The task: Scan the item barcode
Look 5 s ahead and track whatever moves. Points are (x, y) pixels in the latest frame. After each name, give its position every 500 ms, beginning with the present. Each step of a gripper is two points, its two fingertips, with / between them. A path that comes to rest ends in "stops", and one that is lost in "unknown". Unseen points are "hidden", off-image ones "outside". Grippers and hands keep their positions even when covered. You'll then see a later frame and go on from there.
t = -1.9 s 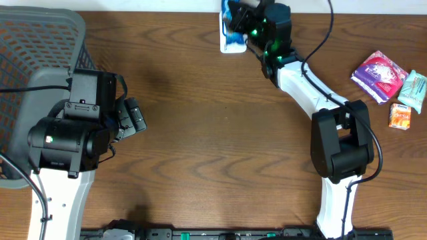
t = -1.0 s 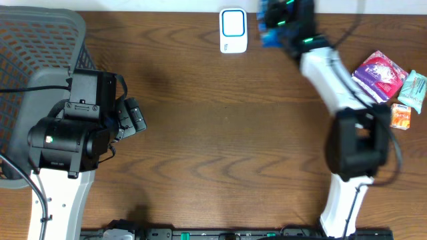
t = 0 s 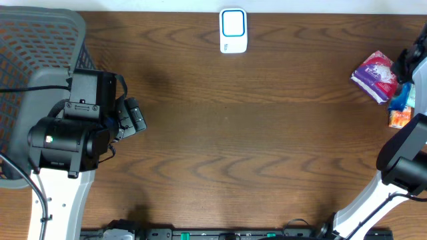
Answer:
small orange packet: (400, 117) (407, 121) stops
robot's right gripper: (415, 71)/(417, 72) (402, 71)/outside (385, 52)/(423, 72) (325, 111)/(361, 122) (310, 132)/(342, 143) (298, 133)/(329, 136) (278, 154)/(307, 133) (275, 156)/(306, 133) (286, 145)/(321, 130) (300, 140)/(336, 132) (309, 136)/(346, 135)

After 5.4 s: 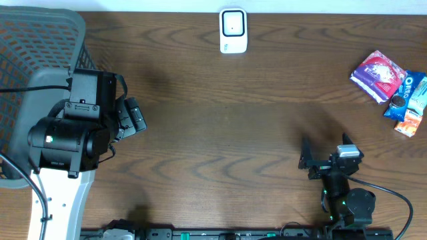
robot's left gripper: (92, 128)/(132, 114) (92, 128)/(132, 114) (92, 128)/(132, 114) (92, 129)/(132, 114) (97, 131)/(138, 124) (117, 141)/(157, 154) (115, 135)/(154, 144) (111, 127)/(150, 133) (110, 132)/(146, 133) (109, 136)/(144, 135) (109, 136)/(145, 136)

